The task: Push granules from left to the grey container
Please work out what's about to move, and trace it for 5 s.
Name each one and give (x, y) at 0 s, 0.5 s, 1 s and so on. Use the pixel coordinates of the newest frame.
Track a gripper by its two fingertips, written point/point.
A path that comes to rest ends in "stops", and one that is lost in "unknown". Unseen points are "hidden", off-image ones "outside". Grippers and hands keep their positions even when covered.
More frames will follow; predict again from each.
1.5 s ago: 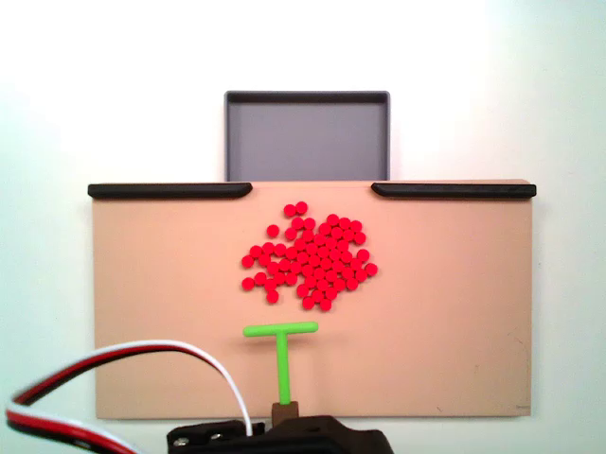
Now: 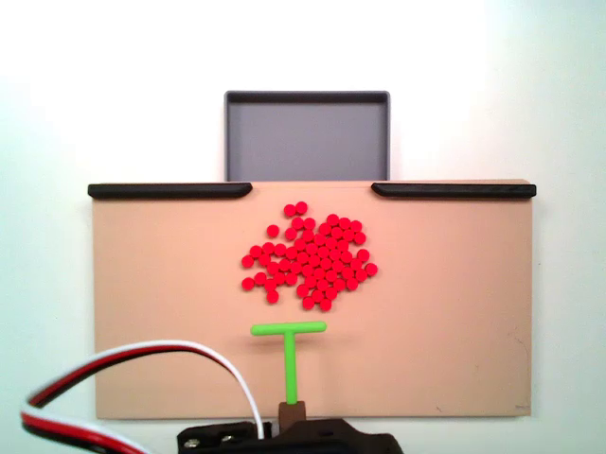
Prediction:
green T-shaped pusher with brown handle: (291, 382) (258, 396) (225, 399) (195, 362) (166, 324) (160, 287) (179, 287) (194, 284) (207, 281) (219, 275) (226, 269)
black robot gripper: (272, 426)/(314, 424) (224, 427)/(261, 440) (180, 418)/(209, 445) (146, 372)/(167, 402) (113, 325)/(125, 359) (110, 278)/(118, 314) (132, 276)/(137, 312) (147, 274)/(153, 309) (159, 274)/(168, 310) (173, 274)/(185, 308) (182, 272)/(196, 305)

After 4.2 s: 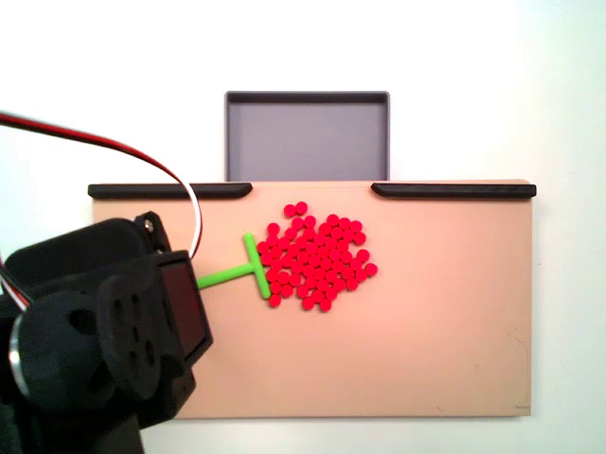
green T-shaped pusher with brown handle: (211, 279) (223, 273) (229, 267) (235, 260) (244, 255) (249, 252) (254, 248) (259, 245) (264, 242) (268, 239) (272, 237)
red granules: (313, 258) (318, 256) (320, 254) (322, 251) (325, 248) (326, 244) (327, 241) (328, 238) (328, 236) stops
black robot gripper: (165, 274)/(174, 309) (177, 273)/(190, 307) (184, 272)/(200, 304) (192, 270)/(212, 300) (201, 268)/(224, 296) (208, 269)/(234, 294) (215, 270)/(244, 292) (223, 271)/(254, 289) (231, 272)/(264, 287) (238, 273)/(274, 284) (246, 274)/(282, 281)

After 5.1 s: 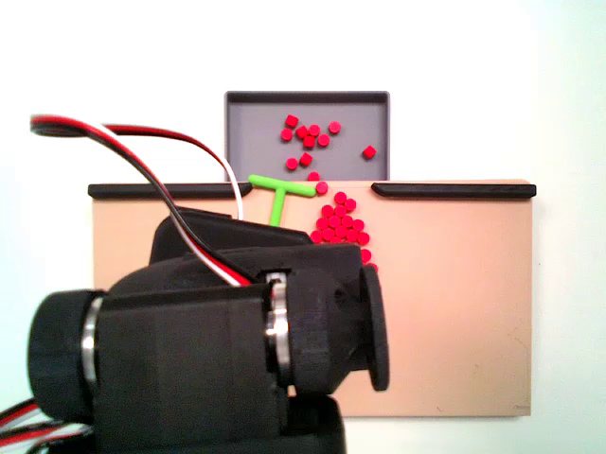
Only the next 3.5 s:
green T-shaped pusher with brown handle: (273, 236) (276, 232) (271, 225) (280, 282) (290, 339) (297, 385) stops
black robot gripper: (247, 274)/(283, 281) (252, 270)/(289, 276) (244, 271)/(287, 276) (255, 328)/(299, 332) (266, 385)/(311, 387) (275, 430)/(321, 431) stops

